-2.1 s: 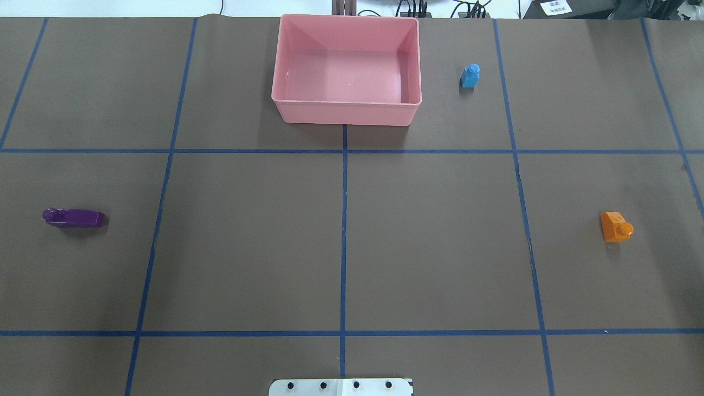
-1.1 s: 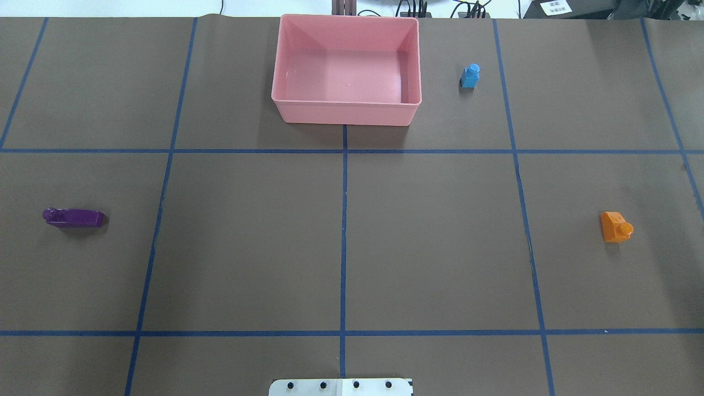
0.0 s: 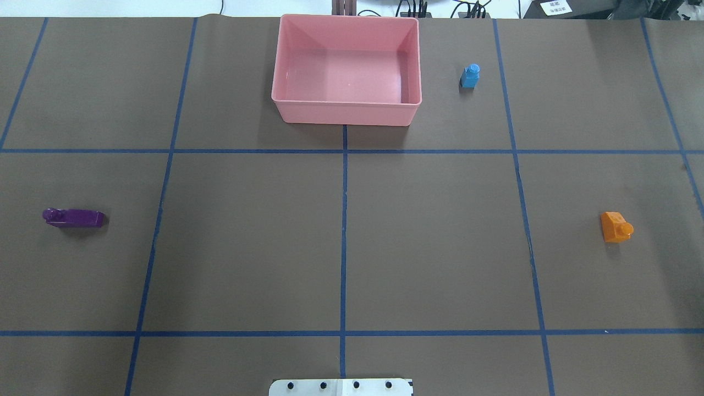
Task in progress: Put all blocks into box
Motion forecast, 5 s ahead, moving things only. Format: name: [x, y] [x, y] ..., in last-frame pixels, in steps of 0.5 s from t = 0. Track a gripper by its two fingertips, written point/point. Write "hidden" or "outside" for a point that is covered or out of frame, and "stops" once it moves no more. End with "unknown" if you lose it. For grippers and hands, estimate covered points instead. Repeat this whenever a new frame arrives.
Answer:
orange block: [616, 227] [616, 227] [616, 227] [616, 227] [616, 227] [616, 227] [605, 216] [543, 153] [432, 68] [380, 45] [360, 61]
robot's left gripper: outside outside outside outside outside outside outside outside/[13, 180] outside/[10, 186] [11, 152]/[22, 191] [40, 175]/[42, 215]
robot's right gripper: outside outside outside [621, 209]/[661, 211] [594, 220]/[633, 223] [596, 225]/[634, 228] [602, 224]/[617, 225] [533, 150]/[549, 152] [424, 70]/[439, 74] [375, 46]/[388, 51] [361, 54]/[375, 60]

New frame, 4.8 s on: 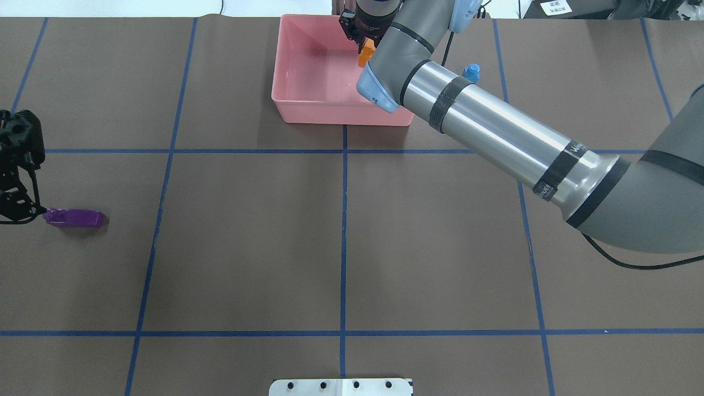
orange block: [366, 52] [349, 79] [340, 81] stops
purple block: [74, 218] [74, 218] [74, 218] [74, 218] [88, 210] [108, 198] [140, 174] [215, 108] [277, 58] [309, 45] [313, 77]
robot's left gripper: [33, 169]/[38, 209] [44, 182]/[40, 222] [49, 192]/[44, 230] [57, 198]/[52, 235] [68, 205]/[66, 227] [83, 206]/[85, 219] [154, 157]/[163, 167] [233, 91]/[247, 95] [287, 36]/[302, 37] [302, 43]/[317, 44] [300, 44]/[323, 45]
robot's right gripper: [363, 53]/[376, 59] [351, 42]/[382, 56] [362, 29]/[399, 47] [388, 30]/[425, 46] [405, 33]/[442, 48] [428, 32]/[465, 46] [458, 45]/[494, 57] [468, 60]/[504, 69] [467, 74]/[502, 81] [460, 81]/[495, 88] [456, 82]/[482, 86]

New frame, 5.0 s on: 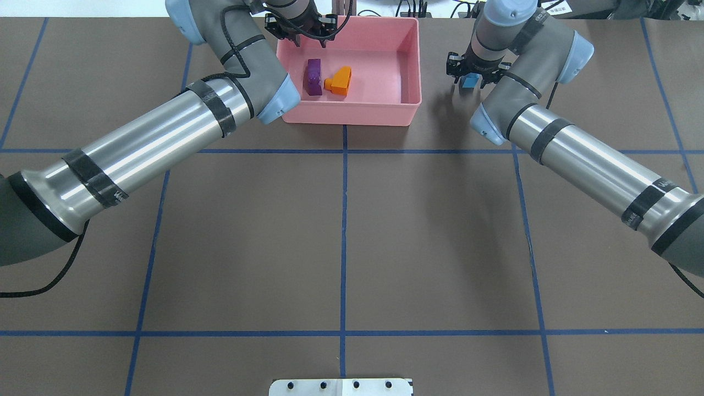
small blue block: [470, 76] [472, 62] [430, 51] [383, 41] hidden hidden [391, 99] stops
robot's left gripper: [300, 44]/[322, 45] [288, 32]/[327, 34] [250, 50]/[289, 54] [170, 101]/[209, 112] [78, 175]/[118, 191] [7, 262]/[46, 282] outside/[4, 354] outside outside outside outside
robot's right gripper: [456, 81]/[483, 86] [463, 71]/[476, 74] [433, 20]/[447, 25] [376, 45]/[389, 51] [353, 61]/[383, 73] [361, 56]/[397, 72] [372, 50]/[409, 67] [399, 36]/[436, 53] [424, 42]/[462, 57] stops

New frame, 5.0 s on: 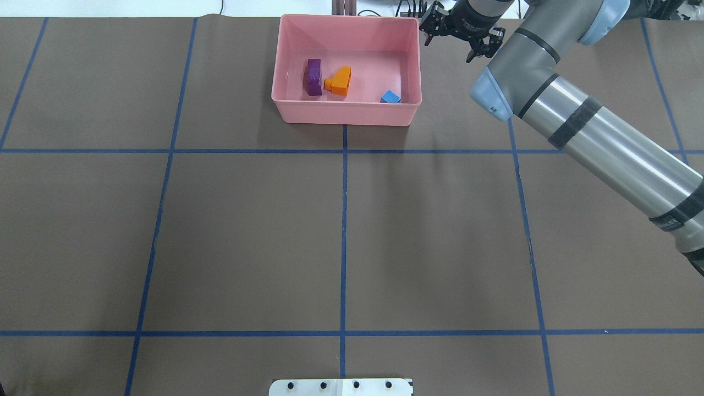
long blue block: hidden hidden hidden hidden [161, 253] [246, 145] [289, 83] [307, 74] [323, 68] [328, 68] [329, 71]
robot's left gripper: outside outside [16, 385]/outside [112, 307]/[125, 315] [179, 220]/[193, 226] [237, 147]/[252, 152] [285, 78]/[301, 81] [308, 41]/[324, 42] [314, 27]/[331, 28] [305, 20]/[344, 23] [306, 6]/[347, 9]
robot's right gripper: [428, 45]/[466, 60] [433, 38]/[471, 54] [500, 47]/[539, 60] [611, 104]/[653, 110] outside outside outside outside outside outside outside

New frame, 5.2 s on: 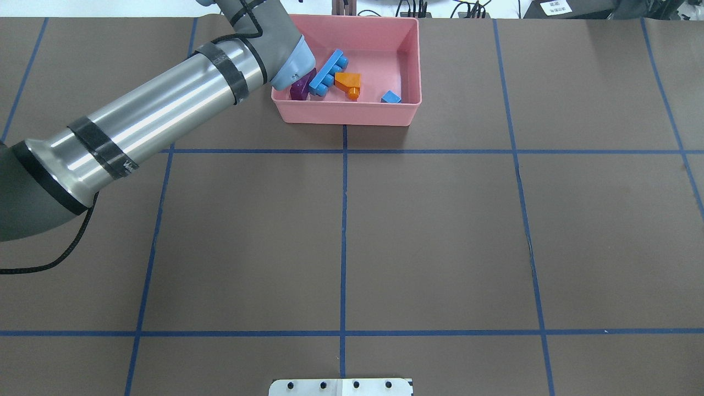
green block: hidden hidden [607, 85] [507, 77] [408, 68] [369, 85] [371, 102] stops
robot's left gripper: outside/[341, 1] [240, 6]/[280, 18] [127, 29]/[165, 44] [36, 57]/[76, 71] outside/[26, 95] outside outside outside outside outside outside
robot's right gripper: outside outside [593, 86]/[608, 88] [431, 45]/[447, 48] [361, 51]/[381, 56] [389, 42]/[428, 54] [539, 49]/[578, 60] [687, 122]/outside outside outside outside

